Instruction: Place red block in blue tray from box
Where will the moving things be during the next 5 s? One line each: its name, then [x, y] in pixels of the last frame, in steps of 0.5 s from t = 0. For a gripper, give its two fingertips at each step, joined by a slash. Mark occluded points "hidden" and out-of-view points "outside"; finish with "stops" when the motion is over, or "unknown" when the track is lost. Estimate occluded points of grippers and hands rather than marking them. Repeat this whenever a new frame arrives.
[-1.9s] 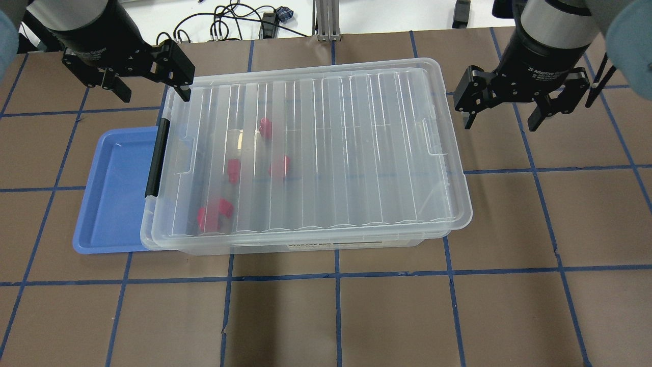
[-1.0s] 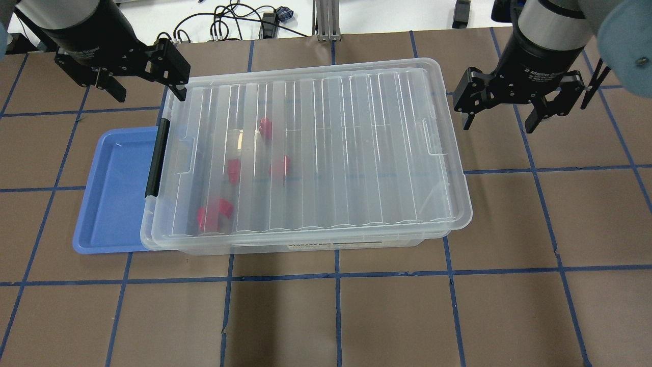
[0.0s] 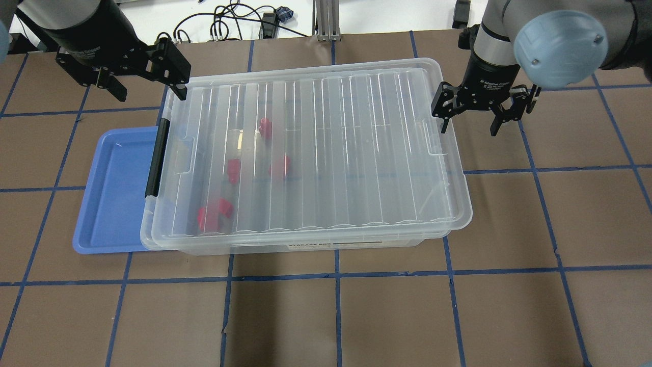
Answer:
clear plastic box lid: [309, 151] [309, 151] [312, 151] [323, 150] [344, 148] [366, 147] [389, 146] [404, 146] [412, 146] stops
robot's left gripper: [128, 96]/[183, 95] [128, 96]/[183, 95] [128, 97]/[183, 95] [129, 96]/[184, 95] [130, 96]/[184, 95] [130, 97]/[184, 95] [130, 97]/[184, 95] [131, 97]/[186, 95] [133, 98]/[187, 96] [132, 99]/[187, 97] [157, 114]/[206, 113]
robot's right gripper: [445, 130]/[490, 132] [443, 134]/[488, 137] [444, 135]/[488, 137] [457, 126]/[501, 130] [475, 121]/[520, 125] [501, 120]/[545, 121] [525, 119]/[569, 117] [541, 119]/[585, 116] [549, 120]/[594, 115] [553, 118]/[597, 113] [565, 98]/[615, 91]

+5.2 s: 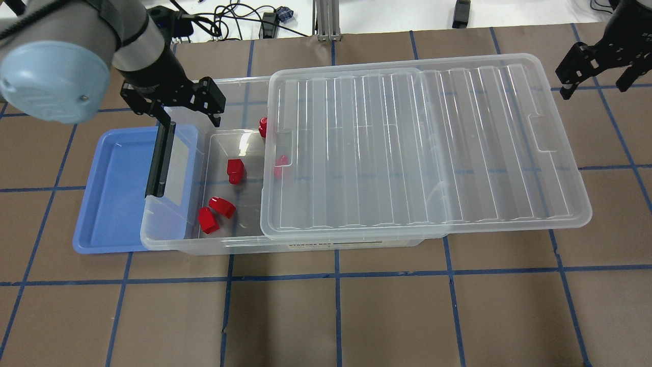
red block: [235, 171] [235, 171] [235, 171] [235, 171] [235, 171] [235, 171] [226, 165] [185, 156] [144, 148] [105, 141] [103, 161]
robot's left gripper: [171, 124]/[216, 123] [196, 148]/[235, 148] [204, 161]/[241, 161] [215, 170]/[249, 167] [219, 168]/[252, 168] [227, 168]/[247, 169] [228, 161]/[241, 162] [218, 151]/[231, 151] [185, 134]/[200, 134] [105, 139]/[119, 140] [109, 160]/[120, 161]
robot's right gripper: [565, 96]/[617, 88] [561, 102]/[613, 95] [567, 107]/[620, 100] [567, 106]/[620, 100] [562, 105]/[616, 100] [561, 106]/[614, 102] [560, 107]/[614, 102] [560, 107]/[613, 103] [559, 108]/[613, 103] [562, 109]/[615, 104] [576, 106]/[629, 101]

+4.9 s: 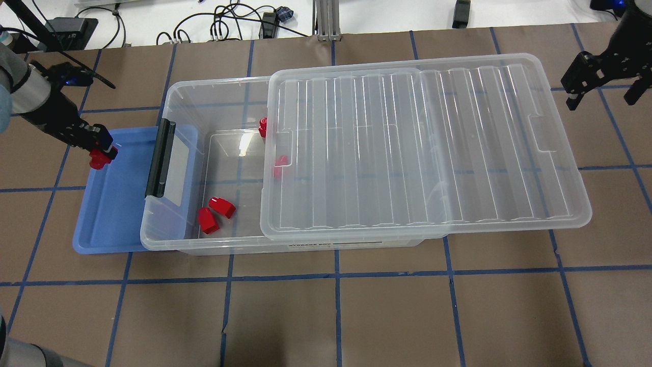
clear plastic box lid: [415, 146] [415, 146] [415, 146] [415, 146] [413, 146] [400, 146] [371, 147] [341, 149] [322, 150] [318, 150] [315, 150]
red block: [100, 157] [114, 175] [123, 182] [127, 183] stops
robot's left gripper: [102, 154]/[114, 155] [119, 172]/[130, 173] [115, 177]/[131, 179] [102, 152]/[127, 154] [121, 114]/[159, 115] [131, 102]/[182, 104] [124, 104]/[177, 105] [133, 108]/[184, 109] stops
robot's right gripper: [572, 106]/[626, 101] [577, 113]/[628, 109] [573, 125]/[621, 121] [570, 131]/[617, 127] [566, 129]/[613, 126] [550, 127]/[596, 124] [519, 124]/[563, 122] [488, 124]/[533, 124] [469, 126]/[513, 126] [464, 126]/[508, 126] [463, 126]/[507, 127]

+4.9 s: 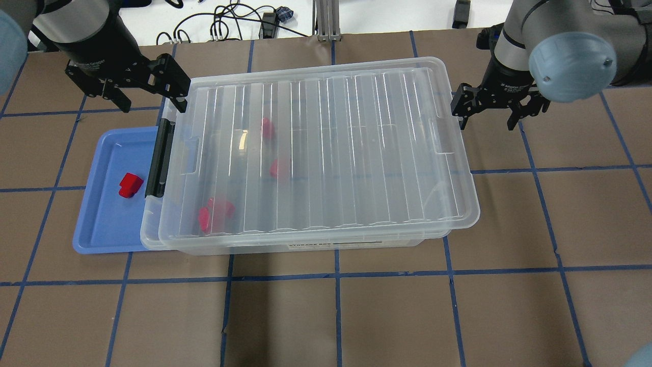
robot's right gripper: [463, 126]/[507, 126] [460, 126]/[504, 127] [459, 126]/[503, 127] [459, 125]/[503, 126] [456, 123]/[500, 125] [464, 112]/[512, 114] [473, 113]/[527, 117] [452, 122]/[507, 126] [453, 119]/[509, 123] [459, 119]/[515, 123] [460, 117]/[517, 122]

